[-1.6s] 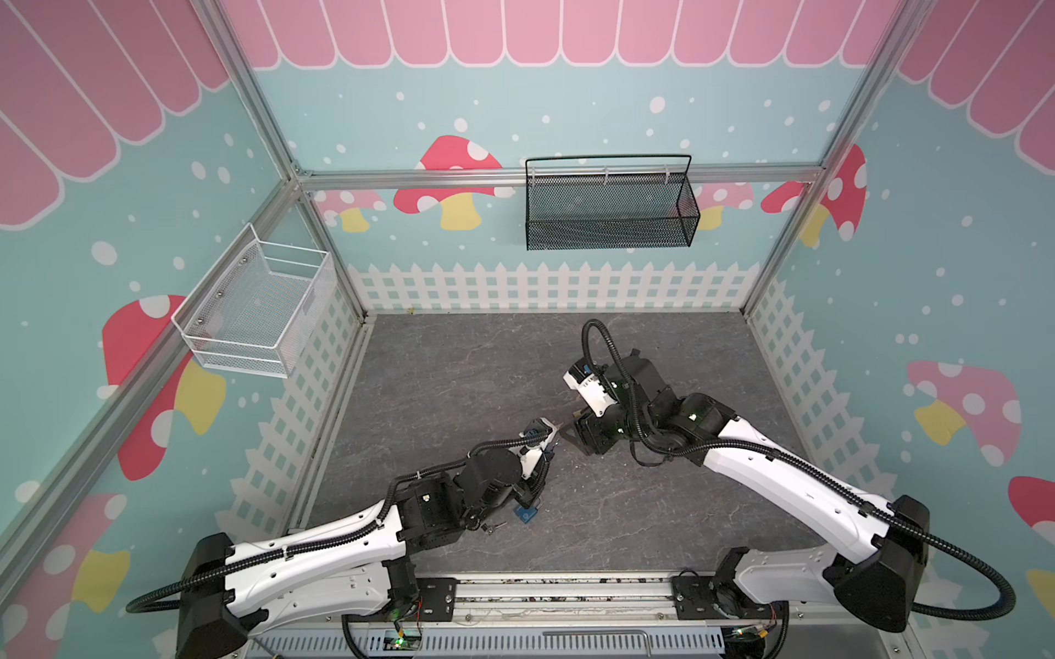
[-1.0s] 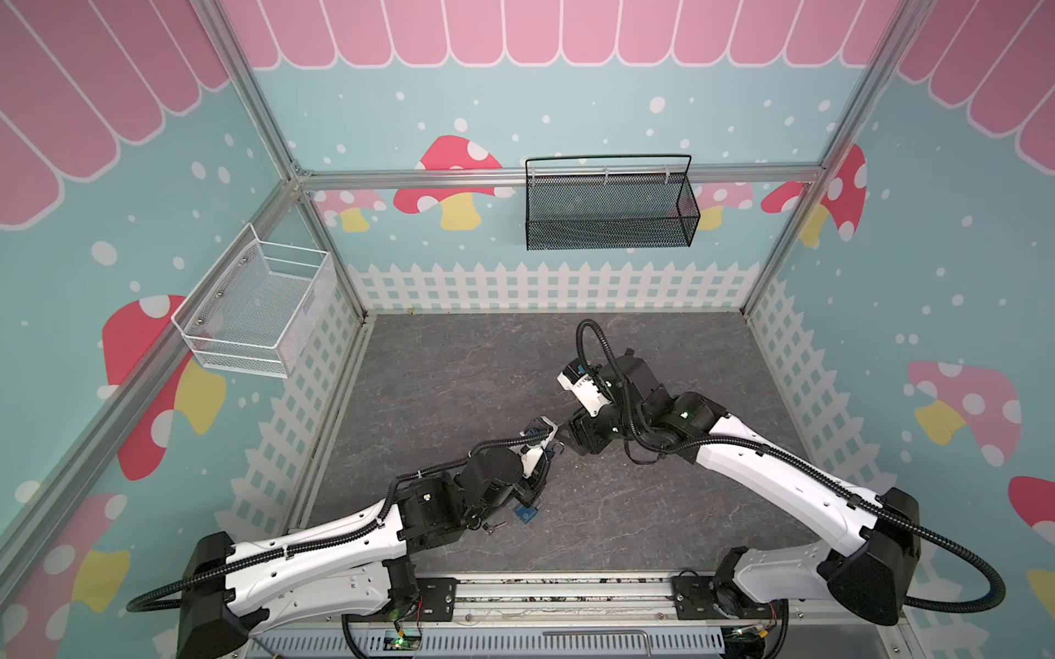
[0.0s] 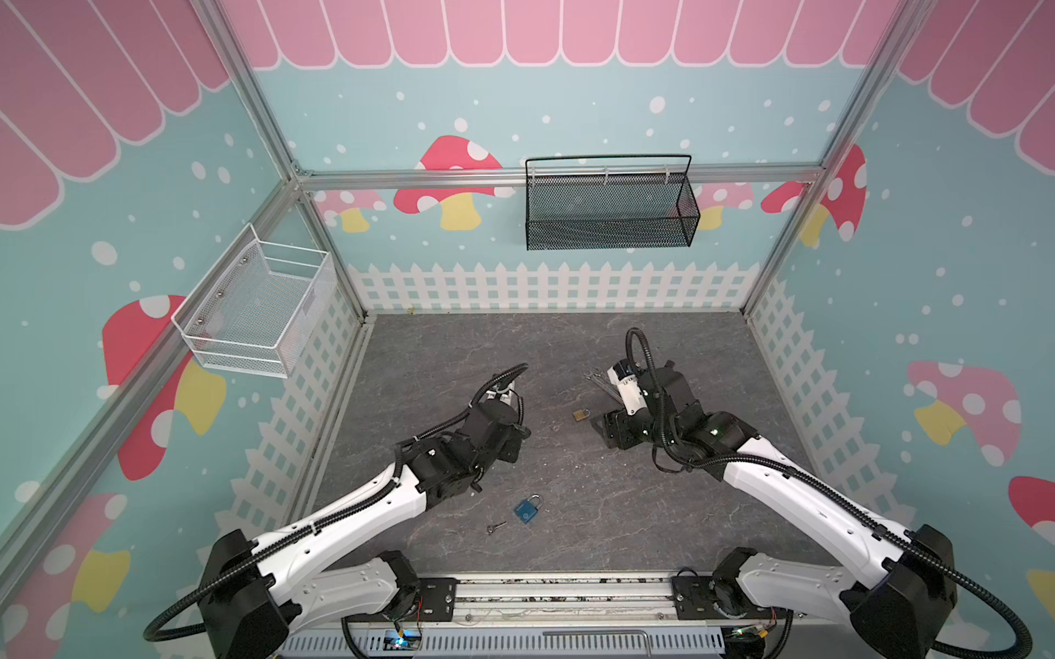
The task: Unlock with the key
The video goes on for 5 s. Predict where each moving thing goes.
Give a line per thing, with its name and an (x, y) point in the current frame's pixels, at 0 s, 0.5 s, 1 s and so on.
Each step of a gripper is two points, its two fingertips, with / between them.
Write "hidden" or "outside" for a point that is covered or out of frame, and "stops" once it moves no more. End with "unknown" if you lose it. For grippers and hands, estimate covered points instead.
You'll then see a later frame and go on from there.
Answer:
robot's left gripper: (506, 420)/(512, 421) (496, 432)/(501, 432) (490, 442)/(495, 442) (488, 447)/(497, 445) (478, 446)/(499, 440) (476, 448)/(497, 439) (473, 447)/(494, 439) (474, 446)/(496, 439) (481, 447)/(501, 440) stops
robot's right gripper: (592, 422)/(619, 411) (592, 449)/(617, 441) (589, 446)/(613, 439) (588, 447)/(612, 440) (584, 433)/(608, 426) (560, 422)/(582, 417) (546, 427)/(568, 425) (544, 425)/(565, 424) (549, 427)/(570, 426) (565, 436)/(585, 434) (561, 435)/(577, 433)

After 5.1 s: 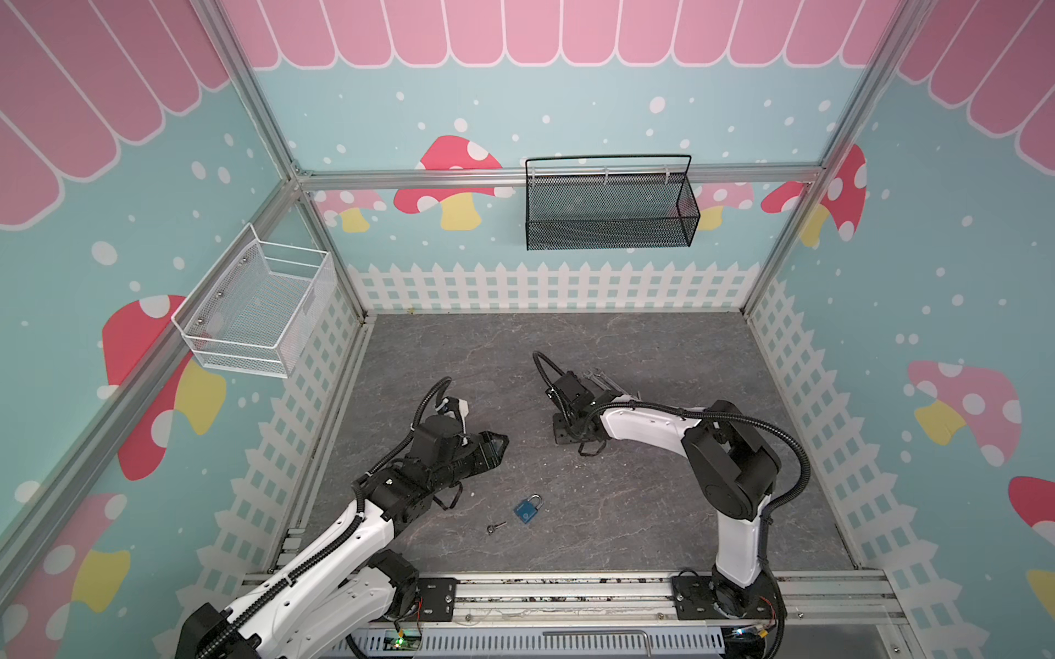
small silver key: hidden hidden hidden hidden (559, 418) (559, 414) (560, 404) (562, 397) (566, 392) stops
robot's left gripper: (487, 447)/(507, 440) (491, 445)/(509, 438) (490, 442)/(508, 434) (492, 433)/(509, 423) (502, 411)/(514, 401) (540, 395)/(548, 392) (555, 378)/(559, 380) (559, 377)/(562, 379) stops
robot's right gripper: (561, 432)/(576, 431) (562, 431)/(568, 430) (561, 432)/(563, 432) (555, 421)/(556, 421) (559, 423)/(560, 422) (563, 419)/(563, 419) (563, 410)/(563, 410) (562, 399)/(562, 398) (568, 394)/(568, 393) stops

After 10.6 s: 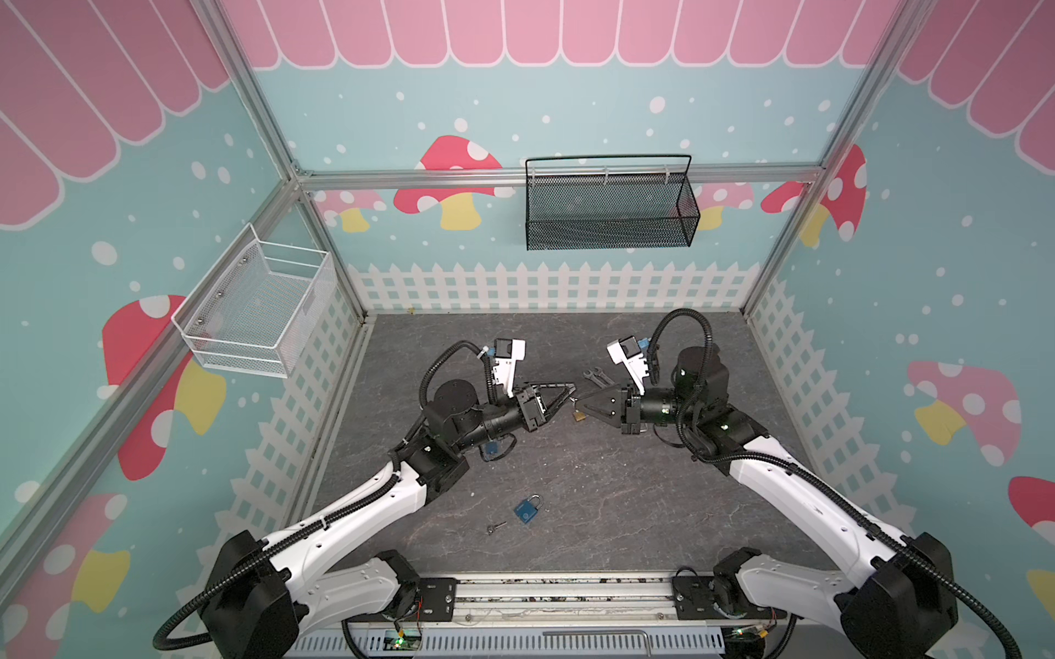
robot's left gripper: (572, 387)/(575, 388) (577, 391)/(577, 391) (578, 389)/(578, 389) (580, 387)/(580, 387) (578, 386)/(578, 386) (576, 384)/(576, 384) (567, 381)/(577, 384) (567, 381)/(586, 383) (582, 394)/(603, 398) (579, 403)/(599, 408) (577, 405)/(597, 409)
robot's right gripper: (576, 404)/(577, 403) (576, 403)/(577, 403) (576, 403)/(577, 399) (575, 400)/(575, 396) (574, 399)/(574, 397) (574, 398)/(574, 397) (578, 397)/(578, 397) (601, 412)/(601, 412) (618, 434)/(619, 433) stops

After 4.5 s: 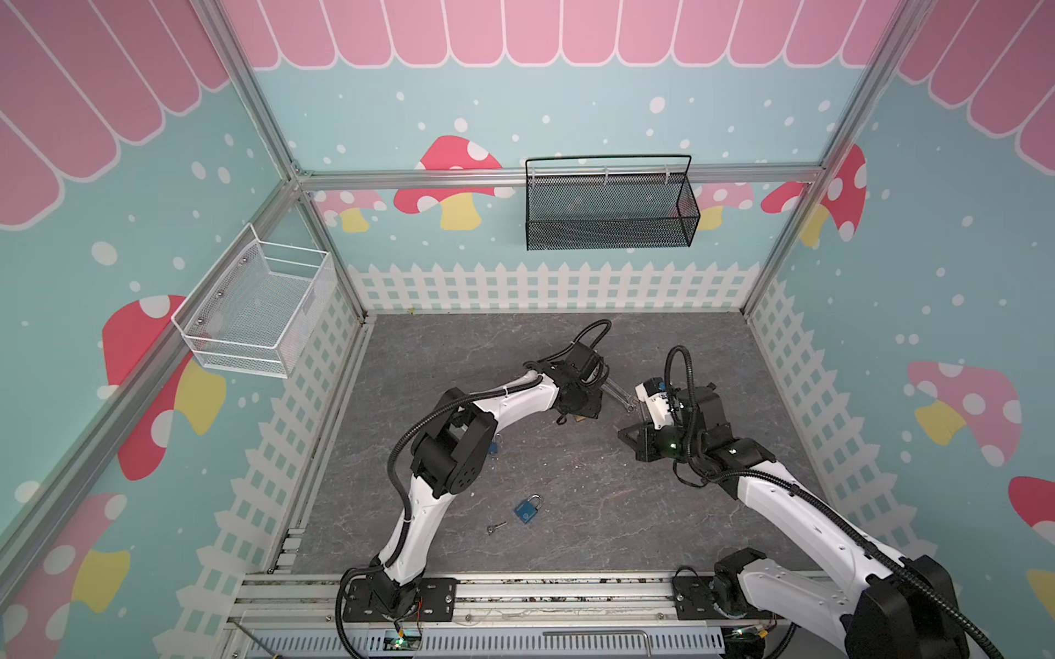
robot's left gripper: (579, 403)/(599, 408) (577, 405)/(597, 409) (577, 416)/(595, 420) (578, 414)/(592, 417) (579, 414)/(591, 417) (577, 417)/(588, 419) (578, 418)/(588, 420) (580, 418)/(586, 419) (567, 415)/(573, 414) (560, 428)/(565, 424) (566, 430)/(571, 425)
robot's right gripper: (619, 434)/(620, 434) (619, 435)/(620, 435) (619, 435)/(620, 435) (620, 434)/(621, 434) (620, 435)/(621, 435) (620, 435)/(621, 434) (621, 434)/(622, 434) (621, 434)/(622, 434) (623, 441)/(624, 441) (604, 448)/(605, 448) (582, 451)/(583, 451)

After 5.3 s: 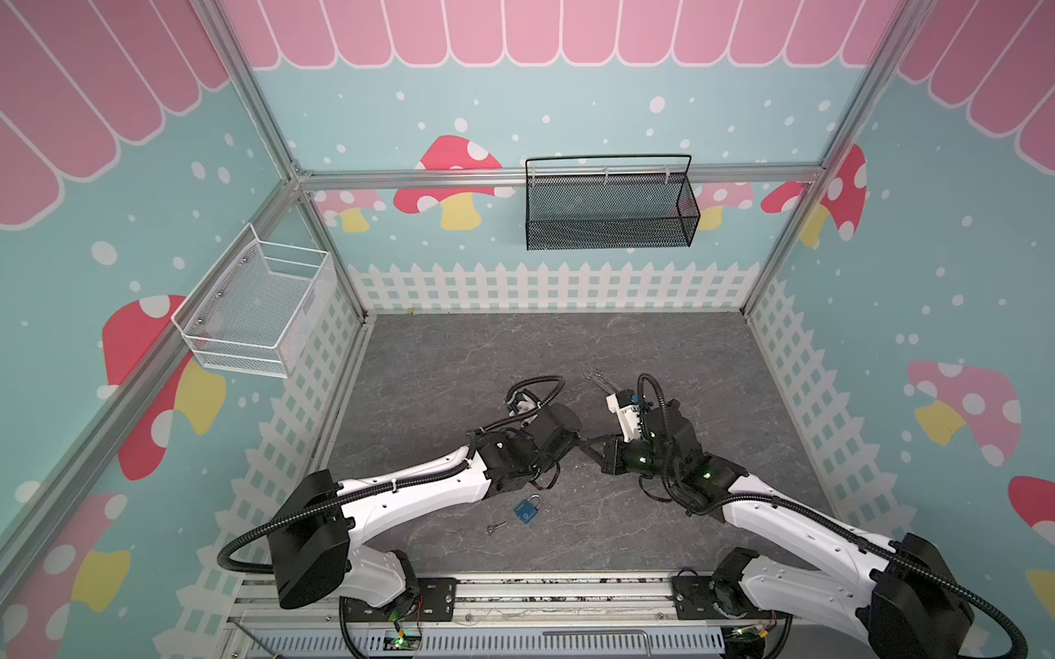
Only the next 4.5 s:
robot's right gripper: (581, 446)/(582, 445) (578, 443)/(579, 443) (579, 441)/(580, 441) (577, 440)/(577, 440) (579, 436)/(580, 436) (582, 436)/(583, 436) (584, 432)/(585, 433) (584, 431)/(585, 431) (579, 431)/(580, 431) (577, 419)/(577, 419)

